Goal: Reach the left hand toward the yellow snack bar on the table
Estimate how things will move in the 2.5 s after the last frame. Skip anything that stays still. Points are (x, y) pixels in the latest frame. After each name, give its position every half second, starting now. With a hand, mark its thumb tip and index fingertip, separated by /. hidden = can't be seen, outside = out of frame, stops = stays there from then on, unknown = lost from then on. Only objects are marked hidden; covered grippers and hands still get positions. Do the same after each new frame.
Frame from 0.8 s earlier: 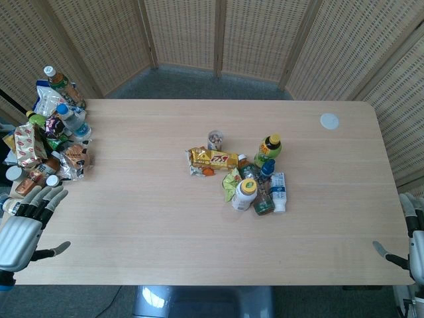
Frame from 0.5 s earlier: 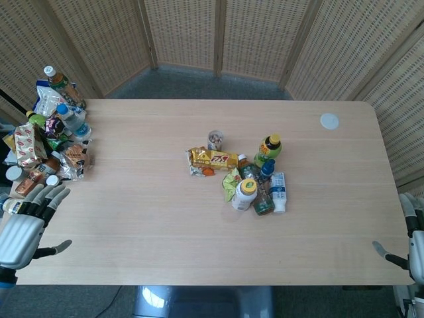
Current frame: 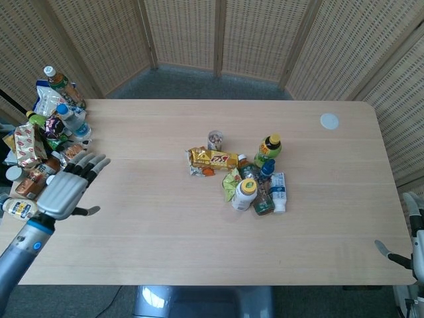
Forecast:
left robot hand: (99, 208)/(110, 160) (150, 183)/(166, 141) (180, 180)/(196, 141) (188, 181)/(202, 143) (197, 178)/(204, 154) (200, 172)/(207, 147)
right robot hand: (376, 241)/(405, 193) (380, 240)/(410, 192) (388, 237)/(423, 190) stops

